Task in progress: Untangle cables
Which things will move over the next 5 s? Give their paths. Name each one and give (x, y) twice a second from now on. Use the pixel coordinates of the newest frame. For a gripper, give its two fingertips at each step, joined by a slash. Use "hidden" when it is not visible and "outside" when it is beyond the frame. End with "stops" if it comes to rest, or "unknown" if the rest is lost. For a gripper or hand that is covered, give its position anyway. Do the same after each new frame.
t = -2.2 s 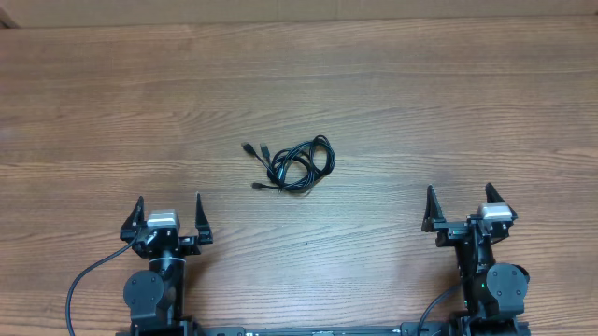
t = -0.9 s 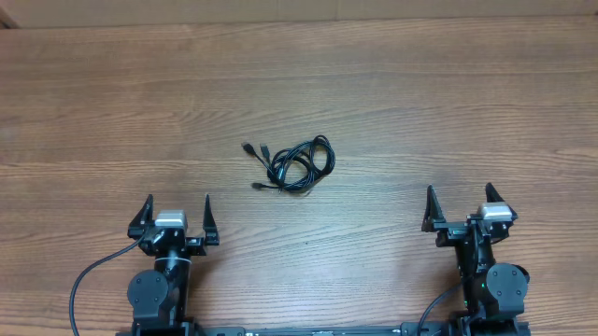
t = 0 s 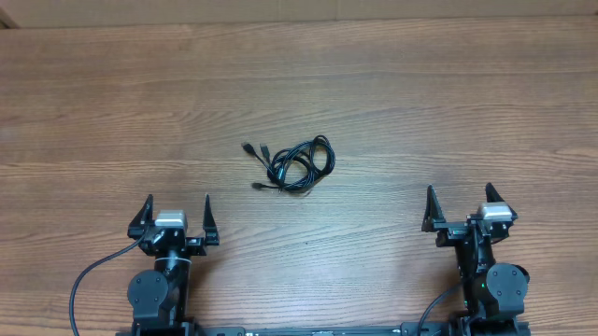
robot's left gripper: (154, 196)/(206, 197) (154, 196)/(206, 197) (154, 196)/(206, 197) (154, 196)/(206, 197) (154, 196)/(206, 197) (154, 196)/(206, 197) (153, 197)/(205, 196) (153, 197)/(205, 197) (149, 212)/(202, 211) (154, 195)/(206, 195) (209, 182)/(254, 192)

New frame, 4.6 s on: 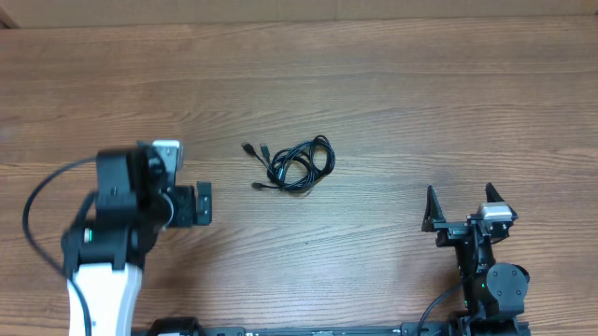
black cable bundle: (297, 165) (297, 165) (297, 165) (297, 165) (297, 165) (297, 165) (297, 165) (297, 165) (297, 165) (299, 159) (302, 144)
robot's left gripper: (158, 192)/(209, 192) (227, 181)/(270, 193) (290, 179)/(326, 197) (288, 181)/(329, 186) (282, 184)/(322, 175) (286, 178)/(332, 178) (267, 141)/(309, 158) (280, 150)/(315, 177) (296, 173)/(324, 202) (305, 183)/(324, 204) (320, 171)/(320, 172)

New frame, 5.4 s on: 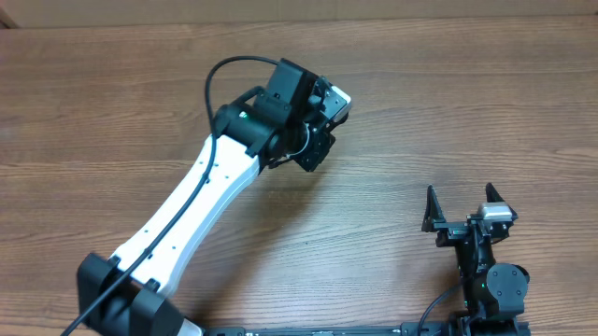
black cable bundle: (305, 133) (306, 128) (308, 123) (311, 122) (316, 124) (311, 127) (319, 129) (352, 143) (372, 165) (376, 169) (378, 172)
robot's left gripper: (324, 143)/(325, 143) (324, 174)/(325, 175) (328, 164)/(328, 165) (307, 151)/(307, 152) (307, 153)/(307, 153) (315, 185)/(315, 186) (298, 166)/(298, 167) (342, 182)/(341, 183) (354, 196)/(353, 197) (356, 196)/(355, 197) (359, 189)/(359, 190)
robot's right gripper: (432, 188)/(484, 186) (431, 189)/(483, 185) (419, 191)/(455, 188) (411, 206)/(450, 196) (391, 206)/(424, 178) (385, 207)/(414, 184) (394, 195)/(430, 185) (400, 187)/(439, 175) (397, 168)/(436, 156) (389, 169)/(416, 160) (394, 185)/(396, 184)

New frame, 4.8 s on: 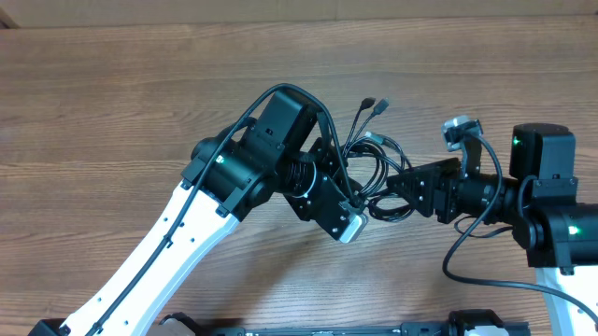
black cable bundle: (377, 170) (380, 171) (361, 151) (273, 116) (285, 129) (296, 142) (342, 153) (369, 162) (381, 166) (383, 166) (369, 161)
robot's left gripper: (358, 192)/(358, 193) (356, 182)/(356, 183) (350, 169)/(350, 169) (306, 125)/(306, 126) (310, 136)/(310, 137) (296, 137)/(296, 137) (347, 157)/(347, 157) (362, 168)/(362, 169) (316, 144)/(351, 188) (360, 175)/(379, 218) (365, 193)/(365, 193)
robot's right gripper: (390, 182)/(403, 175) (404, 182)/(404, 182) (445, 173)/(445, 173) (441, 169)/(459, 179) (430, 173)/(448, 182) (397, 186)/(410, 184) (395, 143)/(407, 157) (368, 149)/(370, 153) (391, 154)/(391, 154) (377, 157)/(377, 157) (378, 155)/(383, 160)

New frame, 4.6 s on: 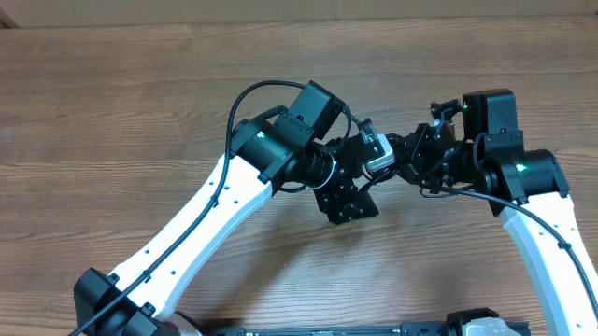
black cable bundle: (383, 166) (365, 159) (347, 152) (347, 145) (351, 147) (348, 205) (347, 310) (347, 310) (347, 310) (347, 264) (348, 219)
robot's left gripper: (361, 178)/(378, 215) (350, 181)/(350, 181) (322, 166)/(322, 166) (348, 157)/(348, 157) (328, 142)/(328, 142) (307, 126)/(308, 126) (313, 140)/(323, 147) (290, 130)/(322, 146) (282, 128)/(317, 140) (262, 122)/(298, 126) (270, 126)/(301, 129)
robot's right gripper: (377, 157)/(377, 157) (380, 147)/(392, 158) (371, 129)/(380, 137) (371, 136)/(371, 137) (369, 139)/(369, 139) (367, 189)/(367, 189) (371, 162)/(371, 162) (371, 210)/(400, 212) (330, 283)/(368, 272) (333, 293)/(335, 293) (334, 216)/(334, 216)

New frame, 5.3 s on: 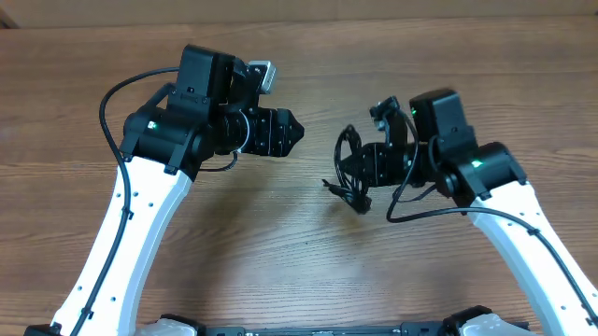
black cable bundle: (349, 175) (340, 138) (331, 155) (317, 154) (315, 158) (313, 162) (281, 153) (305, 169) (329, 182) (321, 186) (297, 171)
robot's left gripper: (271, 129)/(303, 132) (296, 129)/(315, 141) (315, 130)/(322, 138) (305, 139)/(305, 139) (311, 142)/(311, 142) (322, 150)/(322, 150) (281, 128)/(281, 128) (315, 156)/(316, 156) (330, 170)/(330, 170) (318, 156)/(318, 156) (290, 143)/(290, 143)
robot's right gripper: (343, 166)/(344, 166) (343, 140)/(343, 139) (335, 159)/(335, 159) (335, 158)/(354, 145) (340, 157)/(360, 134) (351, 148)/(351, 148) (352, 186)/(352, 186) (341, 198)/(357, 156) (343, 182)/(354, 153) (351, 182)/(351, 182) (343, 199)/(364, 165)

